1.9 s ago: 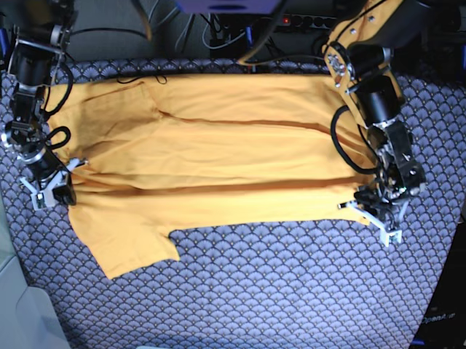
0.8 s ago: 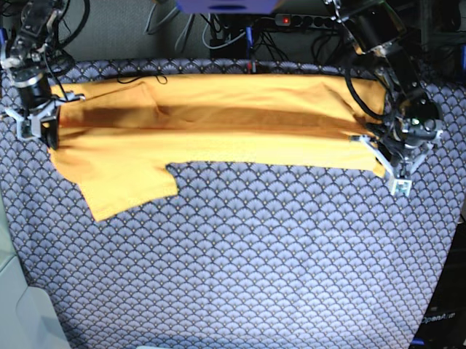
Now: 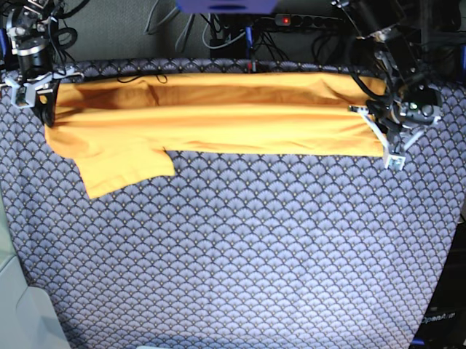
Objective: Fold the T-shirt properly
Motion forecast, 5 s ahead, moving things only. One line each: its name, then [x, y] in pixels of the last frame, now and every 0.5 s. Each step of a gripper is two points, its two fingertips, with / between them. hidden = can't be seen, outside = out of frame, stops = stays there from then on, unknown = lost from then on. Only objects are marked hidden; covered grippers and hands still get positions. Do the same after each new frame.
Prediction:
robot's left gripper: [378, 125]/[377, 124] [381, 123]/[375, 122] [387, 123]/[373, 121] [394, 124]/[378, 121] [400, 122]/[375, 114] [403, 122]/[377, 114] stops
robot's right gripper: [50, 123]/[49, 124] [53, 115]/[52, 115] [52, 110]/[50, 110] [60, 94]/[57, 94] [54, 93]/[28, 95] [43, 94]/[17, 95] [14, 142]/outside [78, 175]/[53, 183] [86, 184]/[63, 189] [106, 179]/[83, 185] [101, 175]/[96, 177]

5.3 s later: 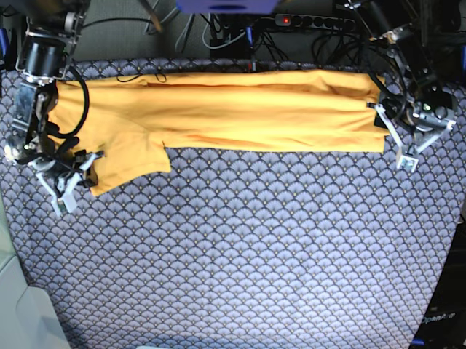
yellow T-shirt: [203, 117] [206, 116] [212, 114] [214, 113] stops
robot's left gripper: [408, 127]/[382, 119] [407, 127]/[382, 118] [408, 126]/[382, 118] [401, 120]/[376, 112] [401, 120]/[376, 112] [402, 120]/[378, 113] [408, 116]/[382, 108] [402, 128]/[375, 120] [382, 121]/[355, 114] [381, 113]/[355, 111] [373, 121]/[349, 120]
robot's right gripper: [96, 183]/[94, 183] [80, 156]/[79, 157] [76, 128]/[75, 129] [74, 102]/[73, 103] [69, 103]/[67, 104] [74, 106]/[67, 107] [76, 110]/[61, 113] [79, 111]/[64, 114] stops

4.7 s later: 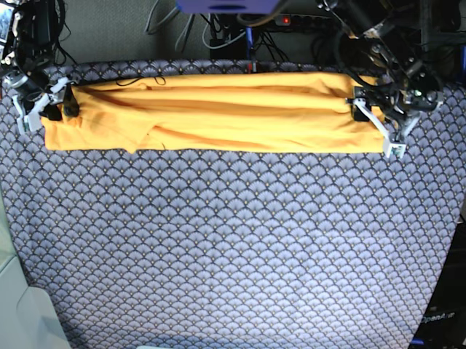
yellow T-shirt: [215, 114] [214, 118] [214, 119] [212, 112] [200, 113] [181, 114] [169, 114] [165, 114] stops
robot's left gripper: [380, 112]/[354, 110] [367, 123]/[356, 123] [358, 123]/[355, 123] [366, 103]/[363, 102] [322, 139]/[319, 137] [243, 134]/[240, 132] [202, 126]/[199, 125] [191, 127]/[189, 125] [179, 123]/[176, 121] [164, 138]/[144, 124] [223, 130]/[212, 125]

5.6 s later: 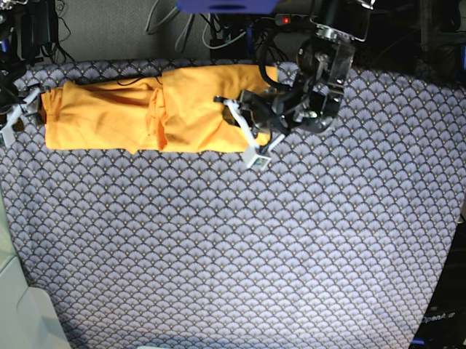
yellow T-shirt: [162, 111] [162, 111] [162, 111] [164, 111] [170, 111] [179, 110] [189, 111] [198, 113] [207, 113] [214, 113] [220, 113]
robot's left gripper: [225, 115]/[225, 115] [225, 115]/[225, 115] [225, 116]/[224, 116] [218, 134]/[218, 134] [269, 133]/[269, 133] [282, 124]/[282, 124] [289, 122]/[289, 122] [290, 121]/[290, 121] [314, 126]/[314, 126] [318, 121]/[318, 121] [318, 117]/[317, 117]
robot's right gripper: [45, 123]/[26, 128] [57, 127]/[32, 128] [68, 122]/[43, 123] [62, 124]/[60, 123] [66, 116]/[63, 116] [90, 120]/[86, 121] [134, 120]/[130, 122] [190, 127]/[186, 129] [213, 129]/[210, 131] [245, 136]/[242, 139] [259, 134]/[256, 136]

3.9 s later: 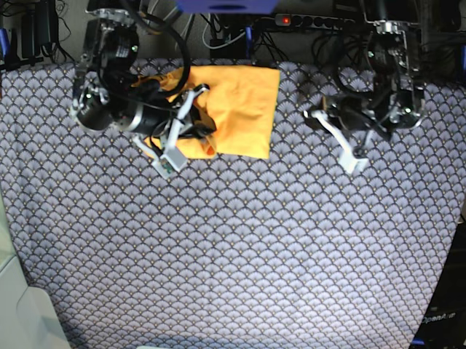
yellow T-shirt: [206, 113] [212, 113] [219, 113] [224, 113] [225, 112] [226, 111] [226, 111] [225, 110] [219, 111] [215, 112] [214, 113]
robot's left gripper: [304, 121]/[304, 121] [318, 121]/[318, 121] [318, 117]/[317, 117] [318, 117]/[318, 117] [318, 118]/[317, 118] [354, 118]/[354, 118] [347, 129]/[347, 129] [254, 143]/[254, 143] [259, 124]/[259, 124] [242, 129]/[242, 129] [243, 131]/[242, 131]
robot's right gripper: [212, 130]/[209, 132] [241, 132]/[238, 135] [253, 138]/[250, 140] [271, 128]/[268, 130] [277, 119]/[263, 131] [280, 129]/[261, 154] [224, 113]/[223, 114] [217, 106]/[216, 106] [217, 109]/[217, 110] [177, 110]/[176, 110] [178, 93]/[177, 93]

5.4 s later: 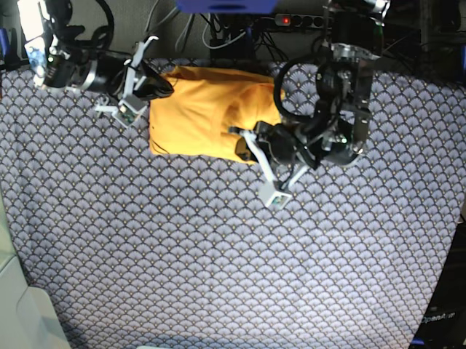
yellow T-shirt: [213, 113] [213, 113] [213, 113] [212, 115] [210, 118] [215, 124] [215, 134] [215, 137] [213, 137] [204, 139] [195, 140]
robot's left gripper: [236, 151]/[236, 150] [256, 112]/[256, 112] [231, 76]/[231, 76] [245, 87]/[245, 87] [244, 99]/[244, 99] [260, 119]/[259, 119] [233, 161]/[233, 161] [296, 150]/[296, 150] [267, 137]/[267, 137] [221, 161]/[221, 161] [245, 145]/[245, 145]
robot's right gripper: [172, 91]/[171, 92] [106, 160]/[105, 161] [129, 168]/[128, 169] [138, 169]/[137, 169] [135, 170]/[135, 170] [156, 136]/[155, 137] [167, 100]/[166, 101] [153, 110]/[152, 111] [144, 132]/[143, 132] [174, 92]/[173, 93] [159, 97]/[158, 97]

